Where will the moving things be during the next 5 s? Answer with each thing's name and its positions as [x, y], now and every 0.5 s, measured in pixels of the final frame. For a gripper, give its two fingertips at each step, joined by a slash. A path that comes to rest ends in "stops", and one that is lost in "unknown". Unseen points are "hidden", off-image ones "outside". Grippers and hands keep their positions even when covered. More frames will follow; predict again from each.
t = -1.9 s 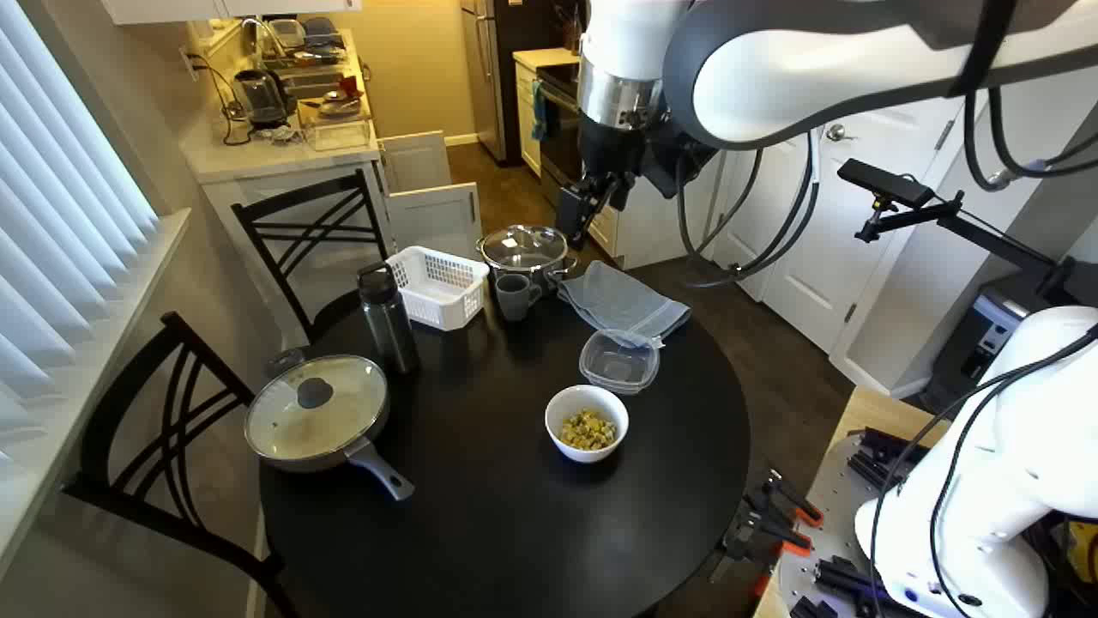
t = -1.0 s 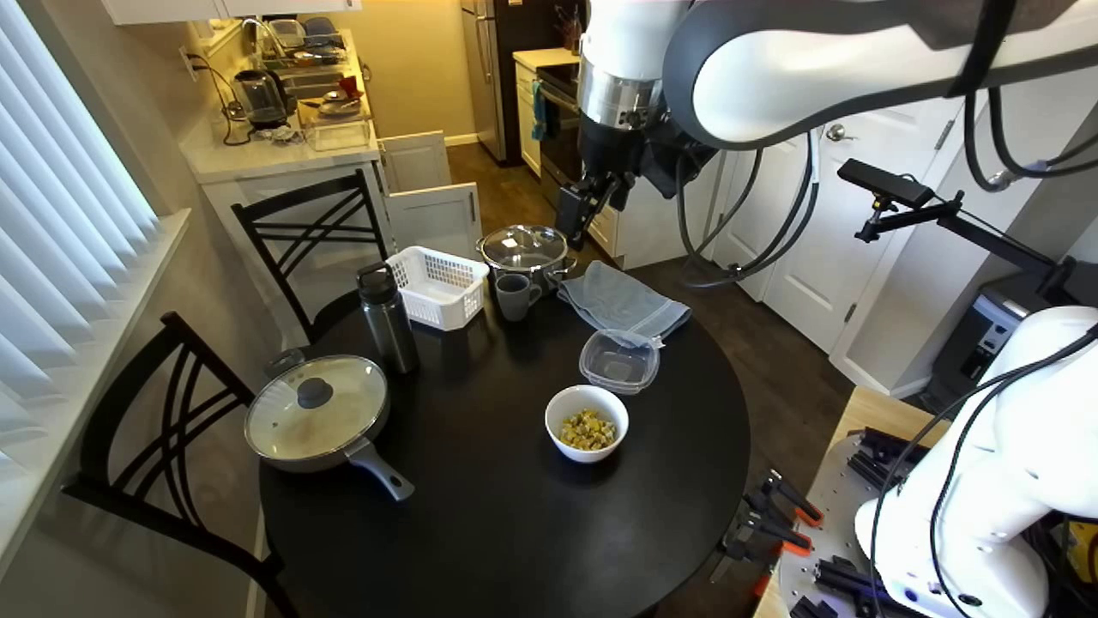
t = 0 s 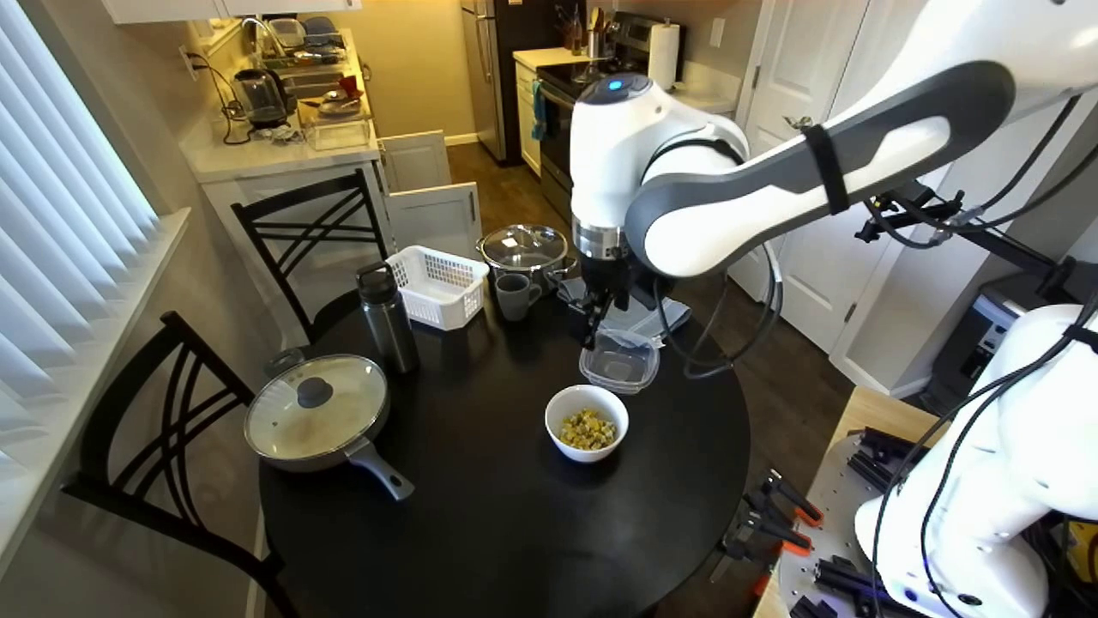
gripper: [621, 310]/[589, 345] [640, 353]/[613, 391] [621, 357]/[594, 393] [583, 398]/[559, 429] [581, 420]/[563, 452] [575, 401]/[557, 432] [581, 385]/[566, 418] [586, 402]/[572, 436] [591, 418]/[577, 452] [589, 423]/[579, 448] [579, 433]/[575, 443]

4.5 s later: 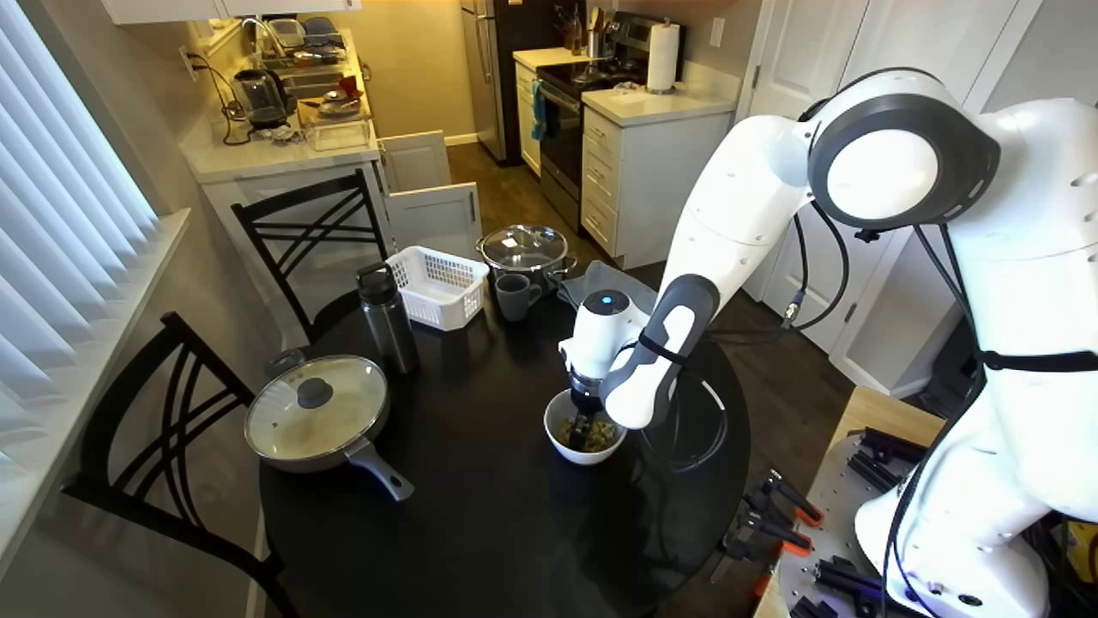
yellow food pieces: [580, 438] [574, 423] [568, 409] [579, 381] [605, 353] [615, 344] [613, 357] [612, 359] hidden hidden hidden
gripper: [590, 422]/[579, 448] [580, 433]/[576, 444] [571, 414]/[567, 425] [576, 380]/[572, 390] [606, 352]/[601, 361] [618, 338]/[613, 346] [618, 333]/[607, 351] [590, 334]/[578, 364] [579, 391]/[571, 427] [591, 408]/[583, 442] [589, 406]/[582, 440]

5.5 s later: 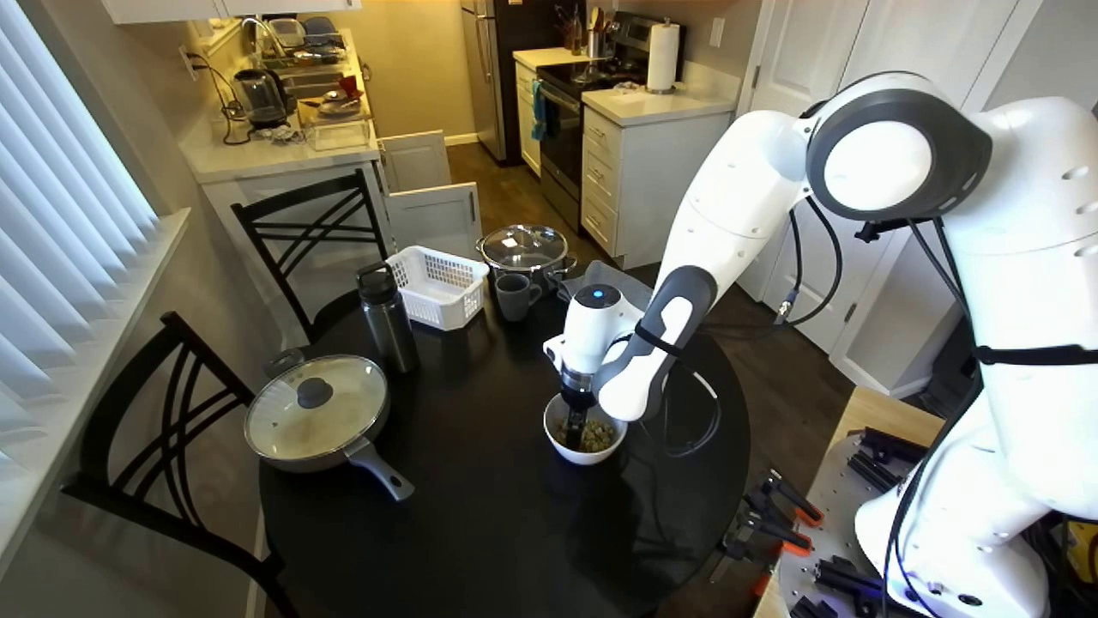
yellow food pieces: [573, 431] [568, 431] [564, 423] [562, 397] [583, 381] [605, 365] [618, 355] hidden hidden hidden hidden
gripper: [577, 415]/[572, 448] [569, 427]/[567, 444] [566, 425]/[565, 437] [564, 393]/[562, 406] [588, 354]/[586, 365] [619, 336]/[616, 347] [617, 347]/[609, 373] [574, 400]/[566, 438] [582, 409]/[575, 447] [590, 414]/[582, 449] [591, 419]/[584, 450]

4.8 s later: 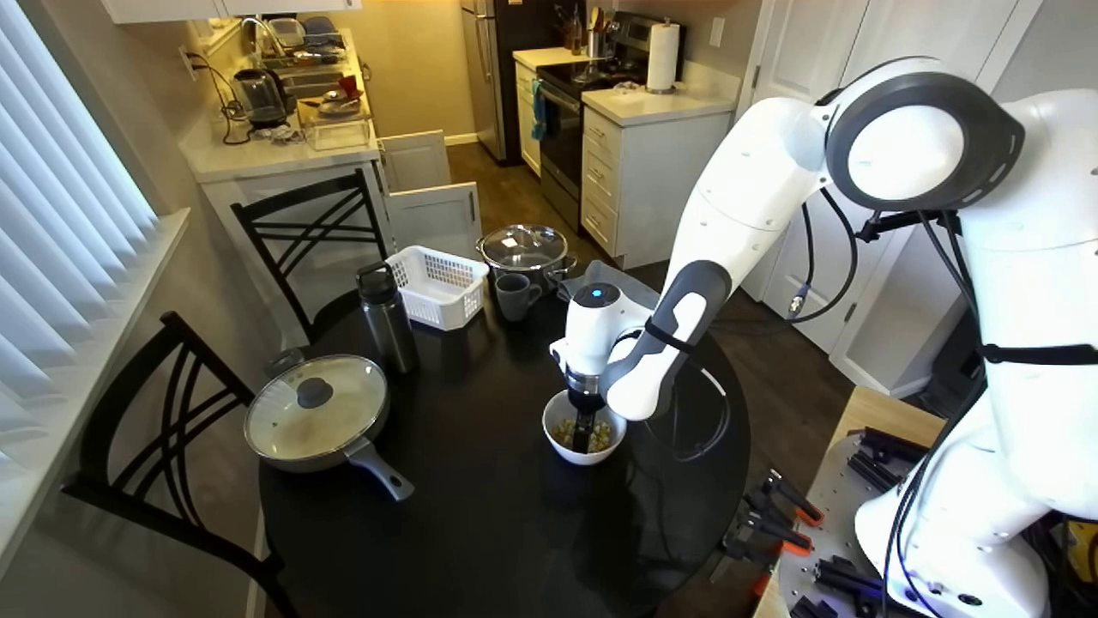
yellow food pieces: [583, 439] [580, 432] [577, 425] [577, 409] [583, 373] [602, 367] [625, 370] [628, 373] [628, 373] hidden hidden
gripper: [590, 418]/[582, 453] [592, 422]/[587, 442] [588, 423]/[584, 440] [573, 396]/[569, 413] [581, 368]/[576, 384] [616, 334]/[610, 349] [630, 326]/[621, 348] [613, 333]/[602, 363] [581, 364]/[577, 398] [577, 394]/[577, 430] [588, 403]/[587, 438]

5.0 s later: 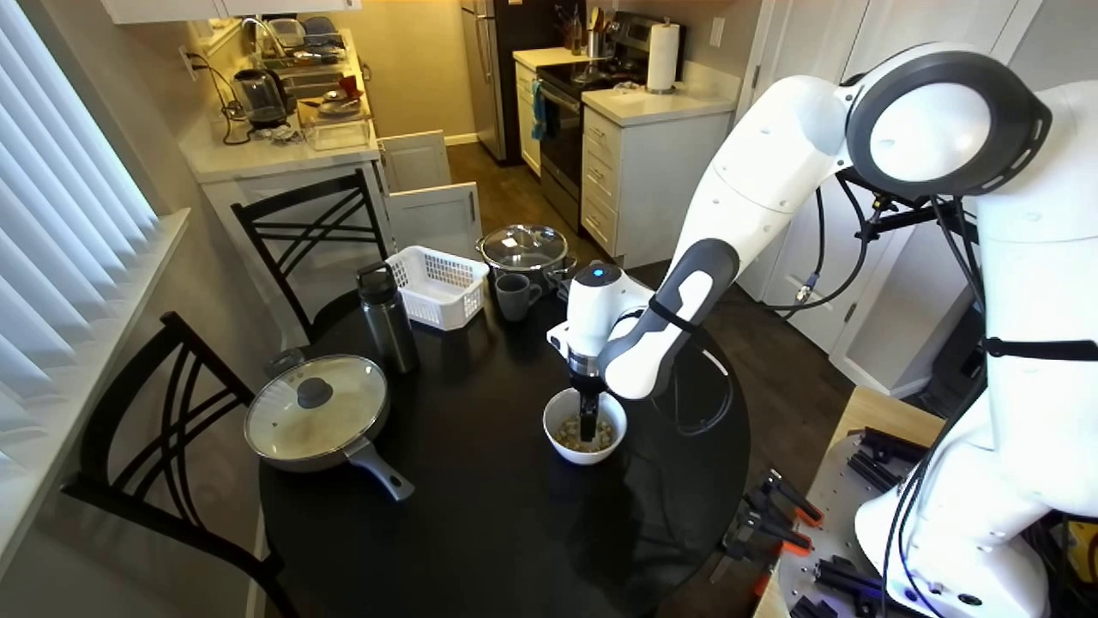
yellow food pieces: [570, 436] [570, 436] [570, 436] [571, 437] [570, 422] [577, 398] [588, 373] [598, 347] [608, 357] [609, 366] [609, 366]
gripper: [588, 403]/[587, 438] [580, 412]/[578, 446] [570, 420]/[569, 447] [569, 436]/[569, 446] [568, 428]/[568, 429] [557, 404]/[557, 405] [563, 378]/[563, 379] [596, 349]/[596, 350] [609, 337]/[608, 341] [596, 350]/[590, 368] [574, 373]/[565, 402]

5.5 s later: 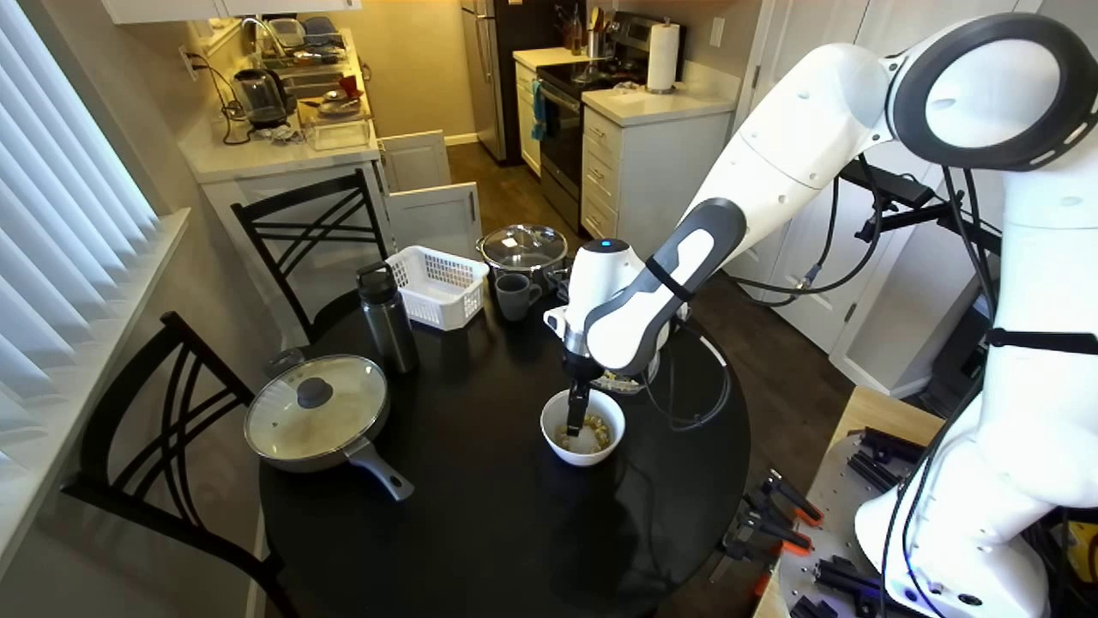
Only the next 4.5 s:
gripper: [577, 401]/[573, 433] [587, 401]/[586, 435] [585, 414]/[587, 449] [581, 423]/[586, 454] [576, 433]/[578, 447] [575, 436]/[576, 438] [563, 397]/[564, 399] [572, 390]/[572, 392] [586, 398]/[587, 409] [591, 411]/[596, 441]

